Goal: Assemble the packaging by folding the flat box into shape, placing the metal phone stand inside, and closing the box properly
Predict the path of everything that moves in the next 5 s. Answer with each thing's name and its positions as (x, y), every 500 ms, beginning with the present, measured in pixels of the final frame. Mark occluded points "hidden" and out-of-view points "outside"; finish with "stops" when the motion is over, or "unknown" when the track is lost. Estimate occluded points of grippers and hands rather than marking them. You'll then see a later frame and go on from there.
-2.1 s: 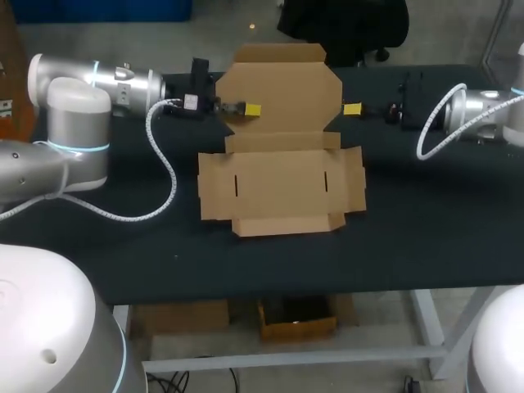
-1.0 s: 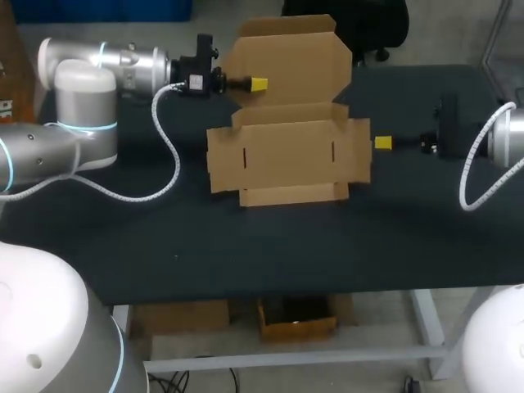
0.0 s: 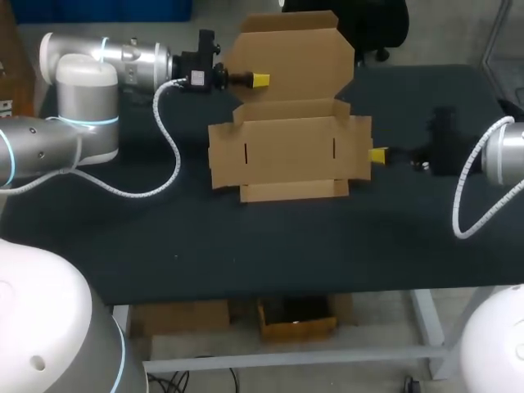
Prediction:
brown cardboard box: (291, 111) (293, 107) (291, 97) (292, 94) (295, 98) (296, 104) (296, 108) (296, 110) (295, 111) stops
robot's left gripper: (262, 78) (264, 73) (261, 67) (262, 67) (265, 71) (267, 76) (266, 84) (267, 83) (267, 83) (265, 88) (265, 90)
robot's right gripper: (379, 154) (377, 168) (379, 175) (381, 182) (385, 186) (389, 189) (390, 190) (389, 189) (386, 189) (378, 190) (356, 197)

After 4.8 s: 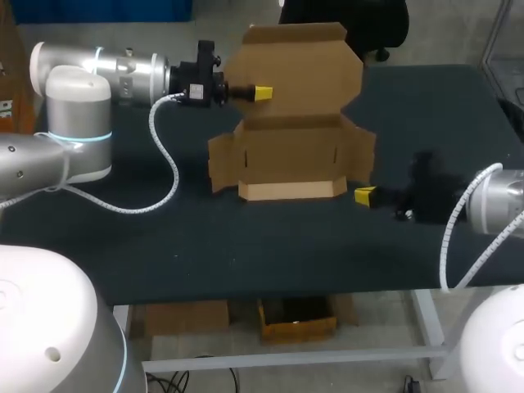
robot's right gripper: (364, 194) (347, 200) (327, 195) (311, 194) (303, 194) (300, 192) (297, 193) (293, 193) stops

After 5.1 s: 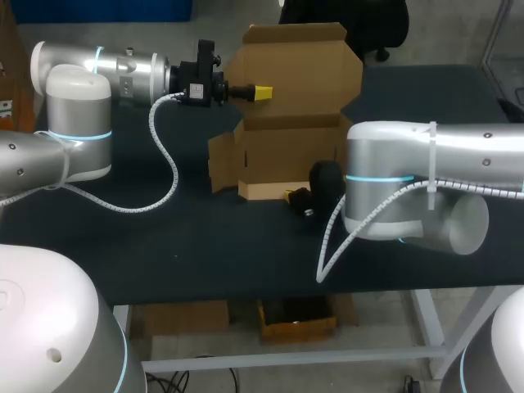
brown cardboard box: (293, 114) (293, 119) (294, 124) (295, 128) stops
robot's left gripper: (265, 90) (265, 99) (266, 108) (267, 114) (267, 119) stops
robot's right gripper: (292, 195) (292, 195) (292, 195) (292, 195) (292, 195) (292, 195) (292, 195) (292, 194) (309, 194) (339, 195) (374, 198)

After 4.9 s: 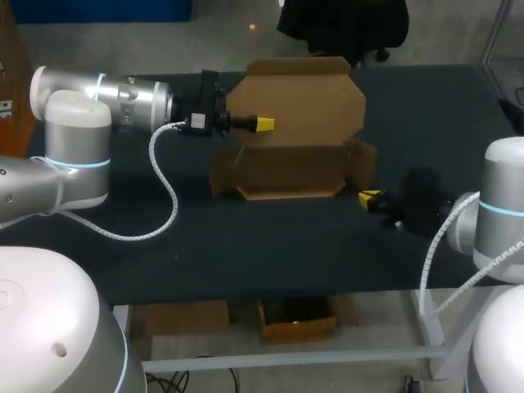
robot's right gripper: (367, 197) (397, 199) (404, 190) (392, 180) (383, 171) (372, 168) (368, 170) (363, 173) (354, 176) (343, 182) (338, 188)

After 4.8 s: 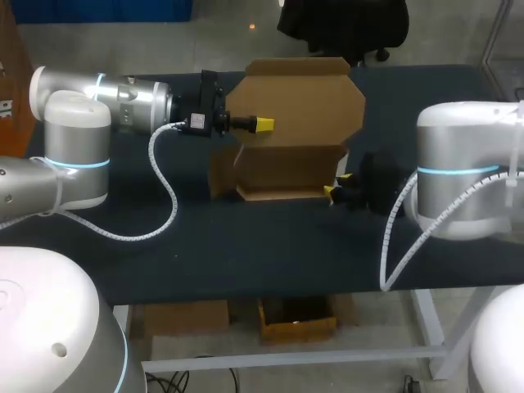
robot's right gripper: (338, 185) (342, 194) (351, 201) (361, 203) (372, 199) (378, 197) (396, 190) (399, 187) (400, 185) (394, 184) (378, 186)

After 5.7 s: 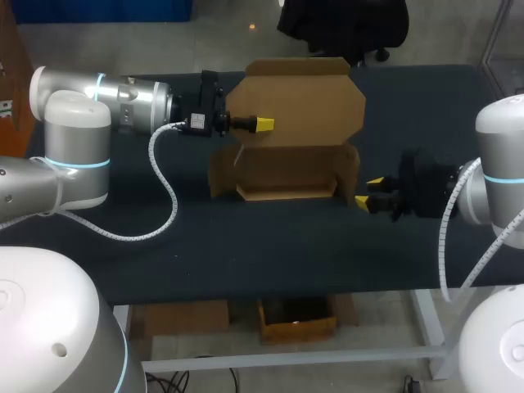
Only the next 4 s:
robot's left gripper: (266, 122) (266, 122) (266, 125) (265, 129) (265, 133) stops
robot's right gripper: (369, 192) (384, 199) (392, 200) stops

